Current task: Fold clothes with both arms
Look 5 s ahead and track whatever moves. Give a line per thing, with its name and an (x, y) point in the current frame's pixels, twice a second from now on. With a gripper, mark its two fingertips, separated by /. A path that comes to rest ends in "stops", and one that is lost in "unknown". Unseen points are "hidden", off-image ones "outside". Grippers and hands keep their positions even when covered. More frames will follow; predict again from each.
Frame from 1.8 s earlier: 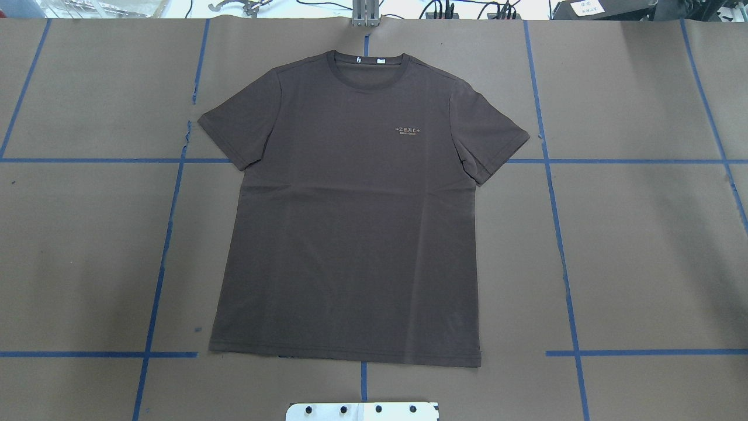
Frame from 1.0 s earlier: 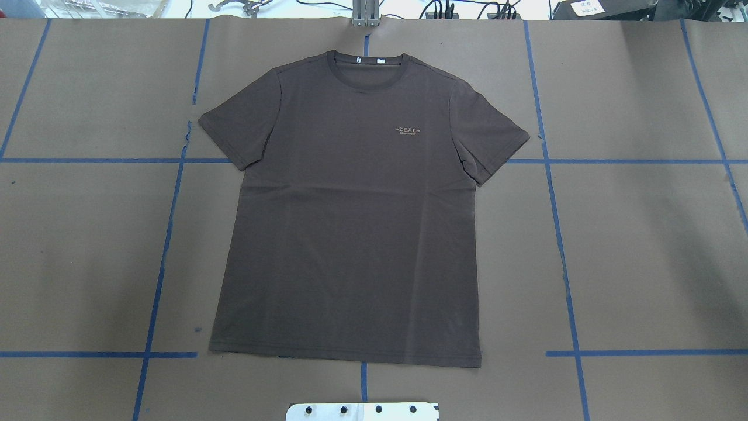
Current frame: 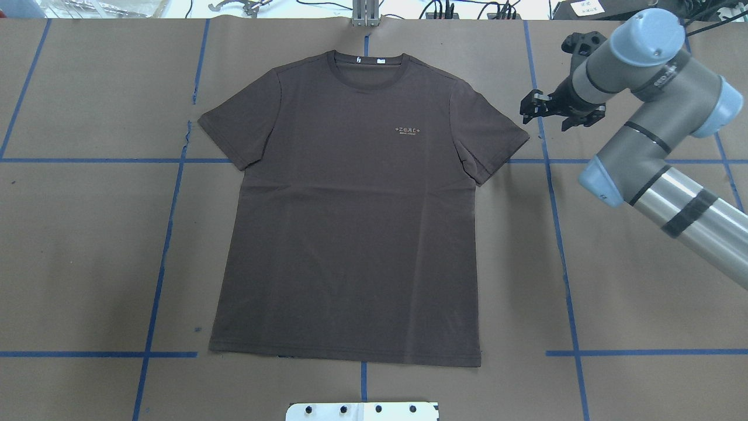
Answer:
robot's left gripper: outside outside outside outside outside outside outside outside outside outside/(30, 119) (104, 104)/(144, 104)
robot's right gripper: (525, 121)/(562, 128) (514, 127)/(545, 133) (511, 128)/(539, 133) (514, 133)/(536, 137) (516, 136)/(533, 139) (518, 136)/(530, 138) (503, 124)/(504, 124) (447, 110)/(448, 110) (409, 112)/(425, 116) (404, 110)/(442, 121) (479, 112)/(518, 128)

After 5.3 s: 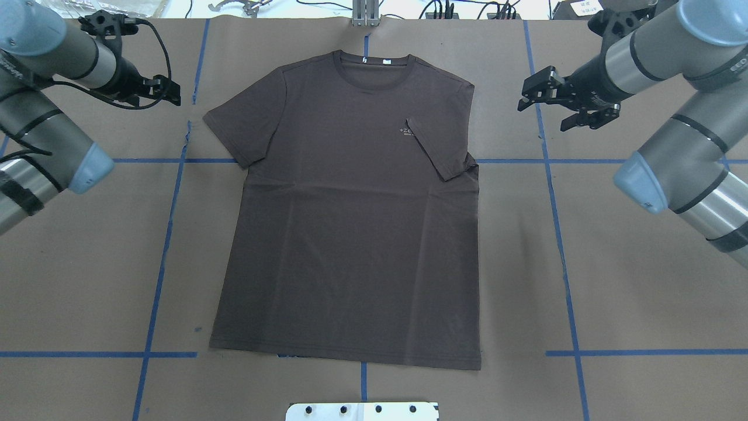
robot's left gripper: (142, 104)/(181, 103) (187, 116)/(218, 115) (199, 119)/(222, 119) (214, 119)/(219, 119) (246, 102)/(247, 102) (287, 104)/(288, 104) (299, 107)/(301, 107) (288, 141)/(321, 134) (260, 173)/(293, 165) (253, 179)/(287, 170) (255, 180)/(289, 170)
robot's right gripper: (520, 108)/(559, 126) (533, 108)/(572, 127) (536, 110)/(575, 128) (537, 111)/(576, 130) (536, 110)/(575, 129) (539, 110)/(579, 129) (540, 109)/(579, 128) (491, 140)/(531, 159) (436, 251)/(477, 271) (437, 319)/(473, 341) (453, 346)/(486, 369)

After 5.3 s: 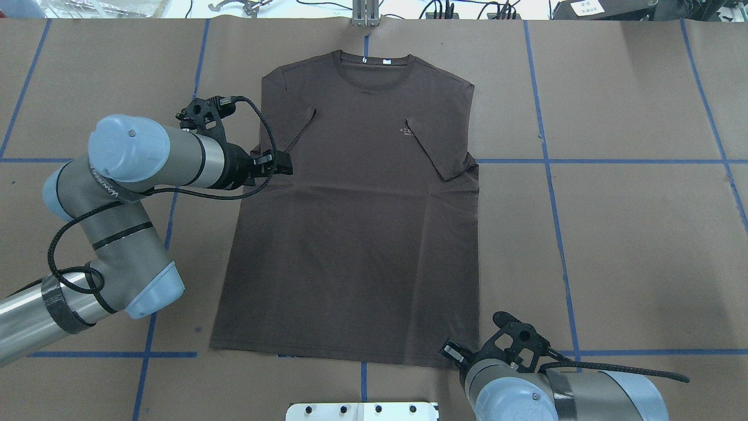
dark brown T-shirt: (359, 212) (359, 212) (359, 212) (359, 212) (359, 212) (359, 212) (359, 212) (360, 215) (358, 236) (356, 224) (356, 190)
robot's left gripper: (256, 180)/(290, 170) (256, 180)/(291, 170) (245, 189)/(280, 176) (221, 281)/(258, 268) (211, 338)/(247, 323) (202, 349)/(237, 335) (212, 348)/(224, 343) (223, 347)/(223, 346) (223, 384)/(224, 384) (231, 337)/(231, 337) (243, 204)/(243, 204)
robot's right gripper: (456, 349)/(488, 372) (474, 363)/(480, 367) (479, 364)/(479, 365) (478, 355)/(479, 356) (479, 352)/(480, 352) (479, 351)/(480, 352) (481, 349)/(482, 350) (483, 347)/(484, 347) (504, 362)/(505, 362) (496, 295)/(497, 296) (481, 190)/(482, 190)

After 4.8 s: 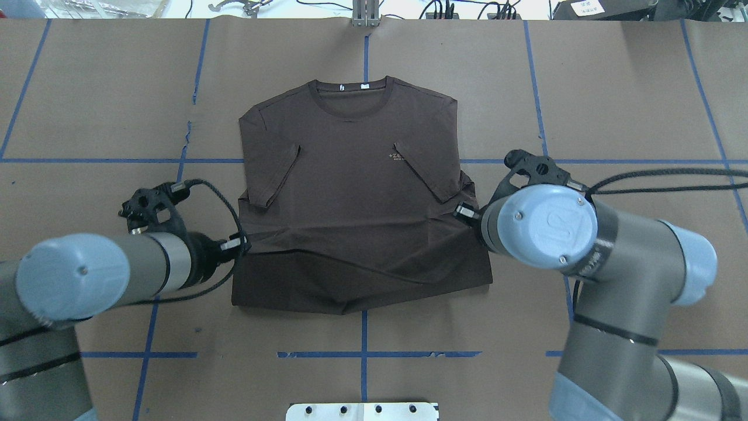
dark brown T-shirt: (355, 202) (356, 178) (355, 167) (354, 164) stops
robot's left gripper: (240, 257)/(240, 257) (237, 162)/(237, 162) (233, 131)/(234, 131) (231, 121)/(232, 121) (235, 116)/(236, 115) (234, 112)/(246, 107) stops
robot's right gripper: (483, 233)/(484, 233) (480, 153)/(481, 153) (465, 109)/(466, 110) (456, 98)/(457, 98) (460, 101)/(461, 101) (443, 92)/(461, 101) (447, 126)/(472, 138) (460, 181)/(487, 199) (459, 201)/(485, 219) (463, 204)/(485, 219) (476, 211)/(478, 213)

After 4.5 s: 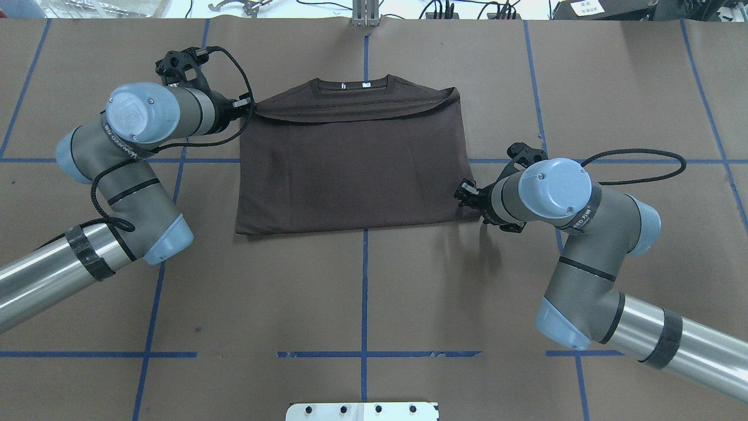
dark brown T-shirt: (355, 160) (355, 160) (381, 210) (410, 267) (414, 282) (414, 283) (414, 283) (414, 283) (410, 279) (398, 265) (367, 228)
robot's left gripper: (235, 115)/(251, 109) (234, 115)/(251, 109) (247, 113)/(262, 107) (266, 125)/(281, 119) (259, 166)/(283, 151) (259, 233)/(284, 219) (260, 279)/(284, 266) (262, 292)/(284, 280) (274, 276)/(275, 276) (259, 226)/(260, 226) (266, 125)/(267, 125)
robot's right gripper: (463, 204)/(485, 219) (475, 211)/(478, 213) (475, 255)/(476, 255) (492, 389)/(492, 390) (485, 380)/(508, 395) (474, 275)/(513, 308) (461, 253)/(498, 284) (464, 252)/(501, 283) (466, 252)/(503, 283) (465, 249)/(501, 281) (465, 239)/(501, 270)

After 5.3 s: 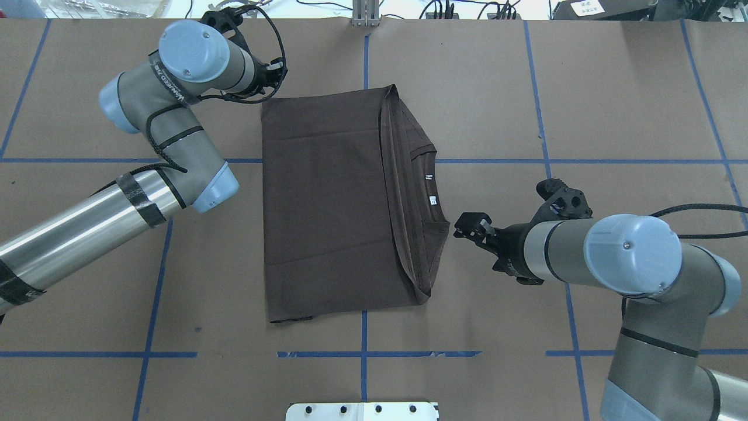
robot's left gripper: (268, 89)/(273, 86) (248, 102)/(274, 89) (246, 113)/(272, 100) (248, 115)/(273, 102) (250, 114)/(276, 100) (253, 106)/(283, 88) (222, 53)/(265, 35) outside outside (158, 7)/outside (166, 57)/(209, 44)
robot's right gripper: (458, 233)/(493, 264) (407, 245)/(446, 267) (400, 275)/(444, 279) (422, 286)/(465, 279) (461, 283)/(504, 274) (442, 263)/(488, 261) (438, 248)/(484, 249) (412, 227)/(458, 232) (397, 228)/(443, 237) (387, 233)/(431, 247) (384, 247)/(423, 269)

